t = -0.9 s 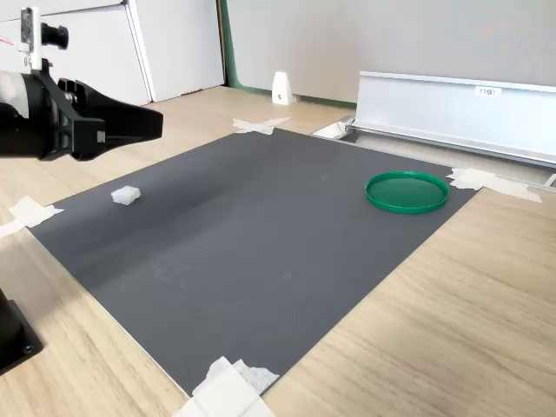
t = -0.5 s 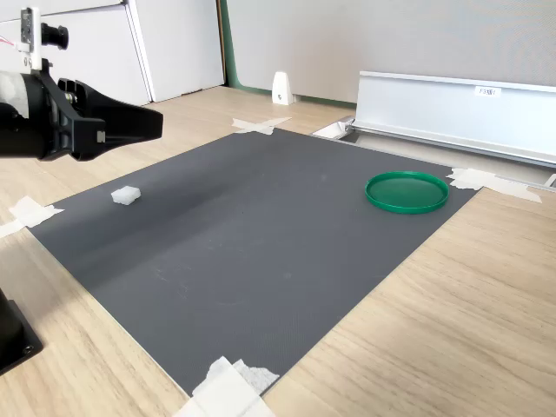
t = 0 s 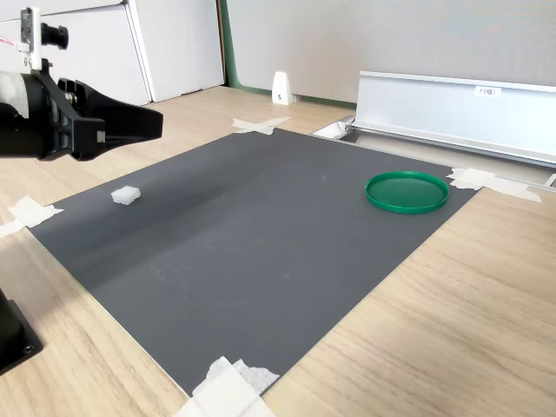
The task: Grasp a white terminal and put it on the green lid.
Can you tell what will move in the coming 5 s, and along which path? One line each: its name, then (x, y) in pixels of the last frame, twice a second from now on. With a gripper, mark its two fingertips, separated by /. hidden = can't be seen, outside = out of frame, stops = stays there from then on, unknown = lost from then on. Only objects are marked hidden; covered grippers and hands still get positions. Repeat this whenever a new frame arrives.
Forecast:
black two-finger gripper: (157, 123)/(162, 126) (187, 62)/(193, 62) (162, 61)/(169, 58) (87, 99)/(98, 94) (91, 102)/(130, 84) (92, 117)/(125, 96) (91, 154)/(118, 133) (104, 188)/(129, 167) (109, 197)/(135, 177) (113, 203)/(140, 184) (120, 203)/(140, 189)

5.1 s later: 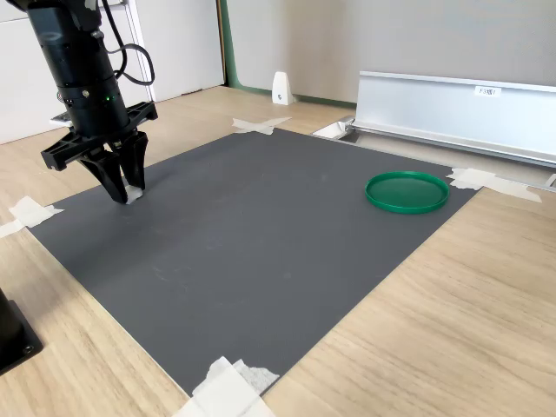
white terminal block: (129, 194) (186, 132) (288, 96) (362, 129) (421, 153) (410, 184) (405, 189) stops
black two-finger gripper: (122, 202)/(139, 189) (176, 139)/(197, 128) (277, 104)/(302, 95) (348, 135)/(378, 131) (404, 159)/(438, 158) (394, 187)/(428, 188) (390, 165)/(444, 162) outside outside outside (185, 32)/(190, 33)

